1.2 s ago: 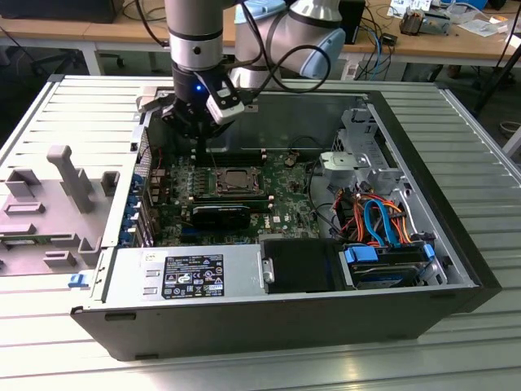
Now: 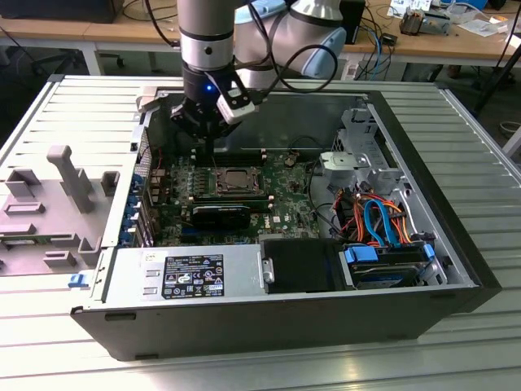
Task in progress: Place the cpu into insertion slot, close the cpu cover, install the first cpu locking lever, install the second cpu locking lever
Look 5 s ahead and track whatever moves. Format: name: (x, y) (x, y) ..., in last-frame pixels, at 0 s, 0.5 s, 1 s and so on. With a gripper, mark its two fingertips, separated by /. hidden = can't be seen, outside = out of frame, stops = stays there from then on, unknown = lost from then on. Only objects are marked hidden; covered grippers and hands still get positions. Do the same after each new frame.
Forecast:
gripper: (210, 152)/(210, 152) (213, 152)/(213, 152) (216, 152)/(216, 152) (219, 152)/(219, 152) (221, 152)/(221, 152) (223, 152)/(223, 152) (226, 152)/(226, 152) (229, 152)/(228, 152) (231, 152)/(230, 152) (233, 152)/(233, 152) (236, 152)/(236, 152)

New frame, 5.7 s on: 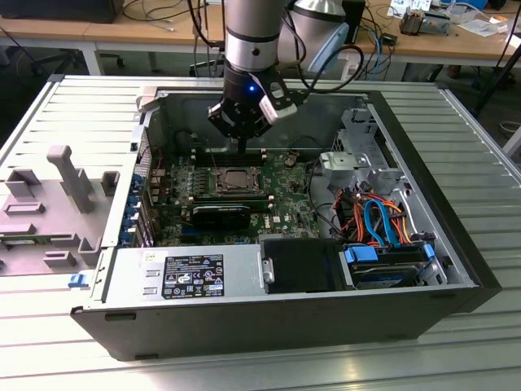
gripper: (240, 152)/(240, 152) (243, 152)/(243, 152) (245, 152)/(245, 152) (248, 152)/(247, 152) (250, 152)/(250, 152) (253, 152)/(253, 152) (257, 152)/(256, 152) (260, 152)/(259, 152) (263, 152)/(263, 152) (274, 152)/(274, 152) (274, 152)/(274, 152)

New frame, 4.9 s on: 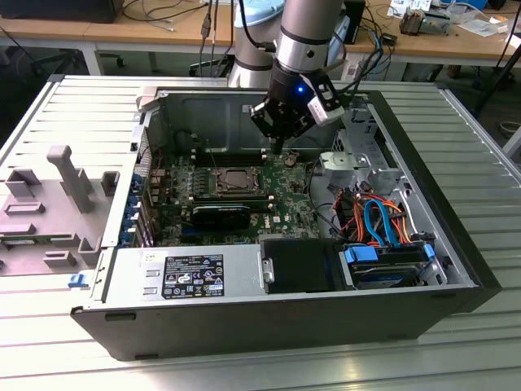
gripper: (276, 152)/(276, 152) (269, 152)/(269, 152) (260, 151)/(259, 151) (248, 150)/(248, 150) (235, 150)/(235, 150) (222, 151)/(222, 151) (213, 151)/(213, 151) (209, 151)/(209, 151) (209, 144)/(208, 144) (203, 140)/(202, 140) (200, 140)/(200, 140)

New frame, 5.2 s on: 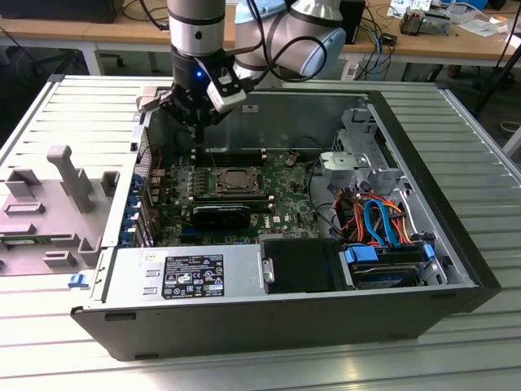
gripper: (200, 141)/(200, 141) (200, 143)/(200, 143) (200, 145)/(200, 145) (202, 146)/(201, 146) (204, 146)/(204, 146) (206, 146)/(205, 146) (207, 146)/(207, 146) stops

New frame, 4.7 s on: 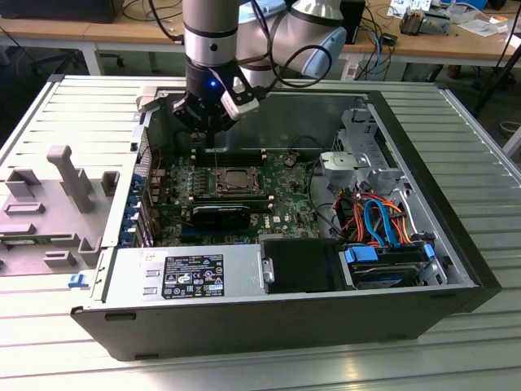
metal cpu locking lever: (216, 154) (216, 154) (217, 154) (218, 154) (220, 154) (224, 156) (229, 158) stops

